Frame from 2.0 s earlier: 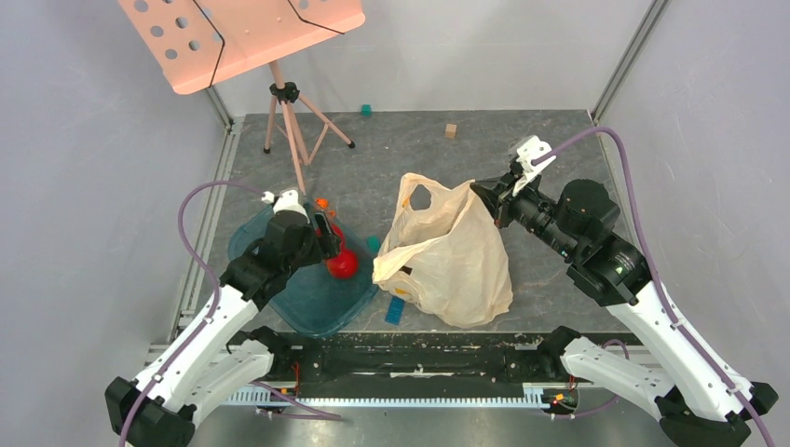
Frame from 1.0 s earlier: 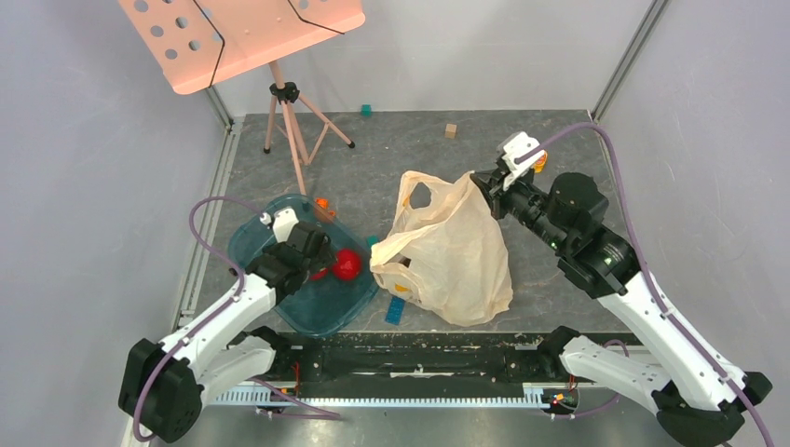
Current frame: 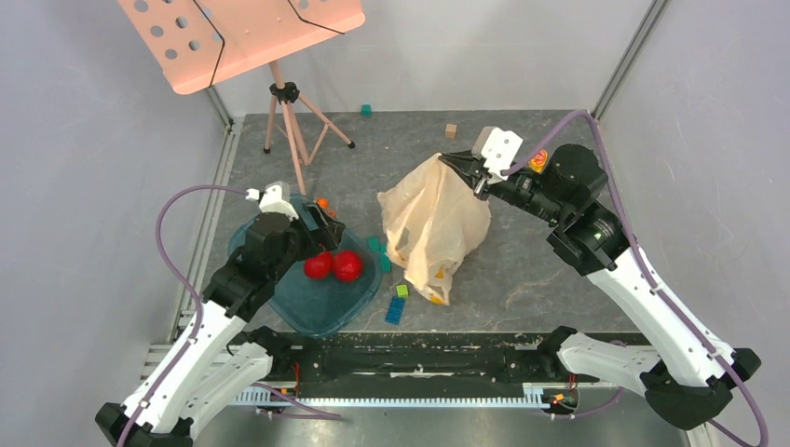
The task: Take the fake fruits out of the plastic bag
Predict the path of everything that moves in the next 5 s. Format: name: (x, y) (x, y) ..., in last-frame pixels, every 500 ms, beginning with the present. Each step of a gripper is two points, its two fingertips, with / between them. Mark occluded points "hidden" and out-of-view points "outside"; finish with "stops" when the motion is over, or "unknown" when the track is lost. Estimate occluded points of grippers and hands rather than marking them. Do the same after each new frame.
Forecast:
beige plastic bag: (433, 225) (439, 236) (447, 237) (452, 240) (451, 243) (448, 249) (445, 256) (444, 258) (447, 258) (447, 252) (446, 248)
robot's left gripper: (312, 234)/(342, 225) (332, 212)/(356, 213) (400, 232)/(424, 248) (451, 254)/(473, 266) (464, 255)/(476, 261) (430, 277)/(440, 281) (411, 283)/(419, 286) (393, 278)/(413, 284) (420, 264)/(447, 273) (404, 246)/(435, 251) (398, 253)/(429, 258)
robot's right gripper: (439, 154)/(439, 154) (451, 175)/(451, 175) (465, 174)/(465, 174) (470, 180)/(471, 180) (475, 182)/(476, 182) (475, 194)/(475, 193) (483, 214)/(483, 213) (475, 228)/(476, 228) stops

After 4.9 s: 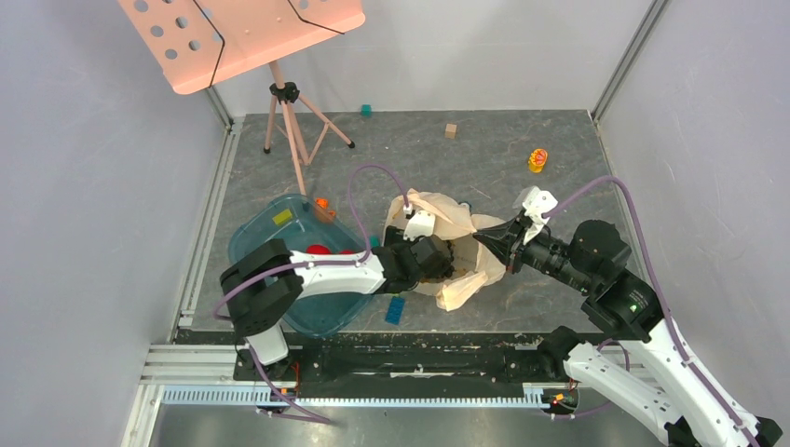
beige plastic bag: (446, 248) (448, 249) (451, 249) (453, 249) (454, 250) (453, 251) (450, 256) (444, 262) stops
black grape bunch: (441, 258) (442, 259) (444, 264) (446, 272) (449, 281) (453, 292) (448, 292) (440, 287) stops
robot's left gripper: (398, 251)/(430, 257) (403, 254)/(424, 257) (414, 246)/(436, 249) (423, 267)/(443, 274) (441, 282)/(459, 296) (440, 273)/(457, 290) (426, 248)/(446, 262) (415, 273)/(434, 286) (415, 291)/(433, 303) (424, 296)/(440, 307) (417, 281)/(435, 293)
robot's right gripper: (472, 233)/(472, 232) (471, 233)/(472, 233) (472, 231)/(472, 230) (473, 224)/(474, 224) (459, 222)/(459, 222) (460, 220)/(460, 220) (460, 224)/(460, 224) (463, 229)/(463, 228) (465, 236)/(465, 235) stops

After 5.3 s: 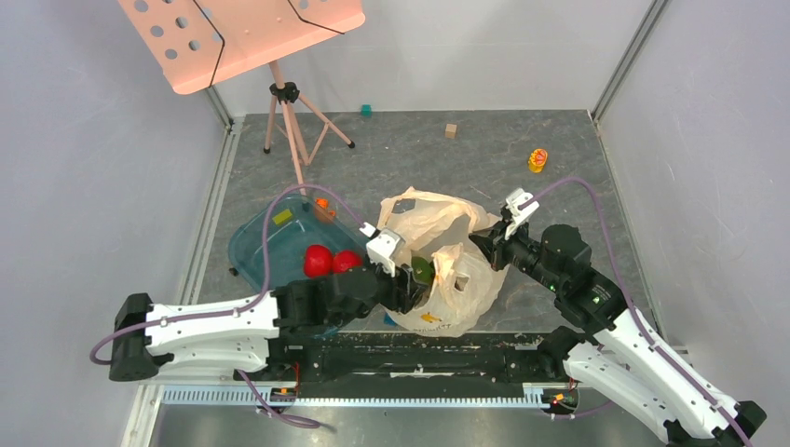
beige plastic bag: (442, 262) (432, 259) (429, 257) (427, 258) (413, 270) (416, 261) (418, 258) (418, 258) (417, 255) (415, 253) (411, 250)
green-yellow mango: (420, 270) hidden hidden (409, 268) stops
robot's left gripper: (407, 272)/(426, 284) (389, 268)/(407, 277) (398, 268)/(417, 278) (392, 265)/(412, 274) (374, 254)/(394, 258) (378, 259)/(397, 261) (385, 262)/(403, 264) (385, 261)/(406, 264) (385, 260)/(409, 263) (383, 257)/(403, 260) (317, 221)/(342, 217)
robot's right gripper: (470, 234)/(470, 234) (463, 245)/(478, 230) (445, 222)/(461, 197) (398, 246)/(405, 238) (397, 326)/(406, 305) (384, 305)/(403, 277) (377, 301)/(398, 272) (381, 291)/(394, 274) (380, 289)/(393, 271) (376, 291)/(396, 265) (388, 286)/(410, 257)

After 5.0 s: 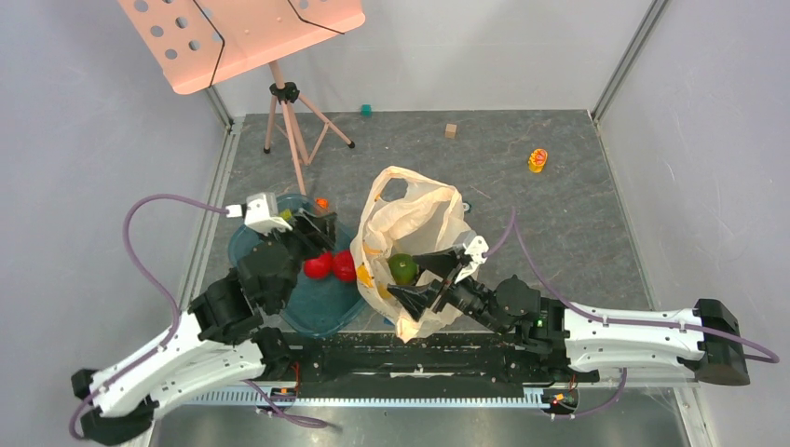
beige plastic bag: (411, 249) (411, 251) (411, 251) (413, 251) (414, 251) (416, 252) (417, 252) (427, 245) (441, 247) (450, 262) (453, 262)
red fake fruit: (347, 264) (347, 264) (354, 283) (354, 283) (354, 283) (354, 283) (354, 283) (355, 283) (355, 283) (355, 283) hidden
green-yellow mango: (402, 269) (402, 269) (402, 269) (402, 269) (401, 268) (401, 268) (401, 268) hidden hidden (446, 241) (448, 242)
robot's left gripper: (310, 219)/(334, 213) (285, 243)/(308, 231) (288, 260)/(310, 248) (287, 262)/(315, 245) (288, 231)/(316, 212) (305, 199)/(336, 190) (348, 211)/(381, 216) (359, 204)/(390, 214) (376, 211)/(405, 224) (396, 230)/(422, 247) (420, 263)/(443, 284)
robot's right gripper: (388, 286)/(411, 258) (391, 290)/(414, 261) (392, 291)/(415, 262) (396, 284)/(422, 258) (394, 271)/(424, 247) (426, 203)/(467, 189) (430, 231)/(466, 221) (460, 205)/(461, 205) (453, 203)/(453, 203) (454, 225)/(454, 225) (464, 223)/(464, 223)

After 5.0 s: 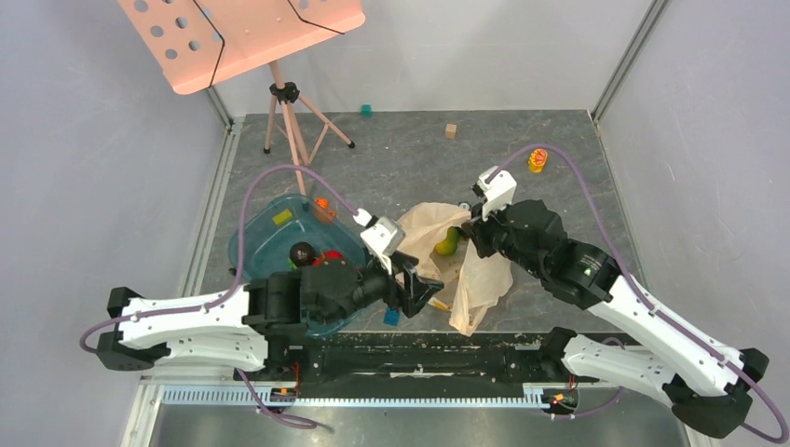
beige plastic bag: (453, 262) (452, 262) (452, 263) (454, 258) (451, 253) (448, 251) (445, 237) (446, 232) (445, 235) (442, 237) (437, 244)
robot's left gripper: (420, 259)/(443, 281) (438, 280)/(459, 296) (434, 267)/(455, 279) (459, 253)/(480, 263) (435, 233)/(464, 242) (435, 225)/(467, 235) (441, 208)/(473, 215) (447, 217)/(475, 224) (439, 224)/(461, 230) (432, 231)/(453, 239) (425, 244)/(446, 253)
robot's right gripper: (463, 224)/(463, 223) (465, 225)/(466, 225) (466, 229)/(466, 229) (466, 228)/(467, 228) (460, 230)/(460, 230) (451, 236)/(451, 235) (448, 241)/(448, 241) (450, 238)/(450, 238) (465, 226)/(465, 226) (480, 226)/(480, 225) (477, 237)/(488, 233)

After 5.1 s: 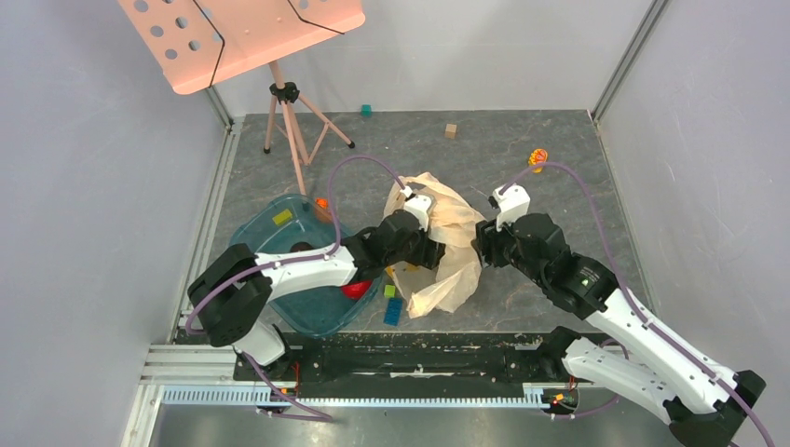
dark purple round fruit: (301, 254) (301, 254) (301, 254) (301, 254) (301, 254) (301, 254) hidden hidden (283, 284) stops
green-yellow mango: hidden hidden hidden hidden (427, 245) (407, 239) (339, 229) hidden hidden hidden (321, 245)
robot's left gripper: (423, 244)/(443, 252) (414, 248)/(436, 256) (408, 258)/(429, 267) (414, 273)/(434, 284) (408, 262)/(429, 274) (400, 242)/(421, 254) (322, 241)/(346, 240) (297, 244)/(319, 234) (307, 246)/(328, 238) (303, 246)/(332, 235) (305, 233)/(335, 221)
robot's right gripper: (472, 241)/(493, 232) (443, 247)/(469, 229) (455, 254)/(464, 251) (465, 230)/(468, 229) (469, 236)/(471, 236) (473, 246)/(474, 246) (474, 247)/(475, 246) (476, 249)/(477, 249) (476, 251)/(478, 250) (475, 243)/(480, 241) (461, 243)/(476, 233)

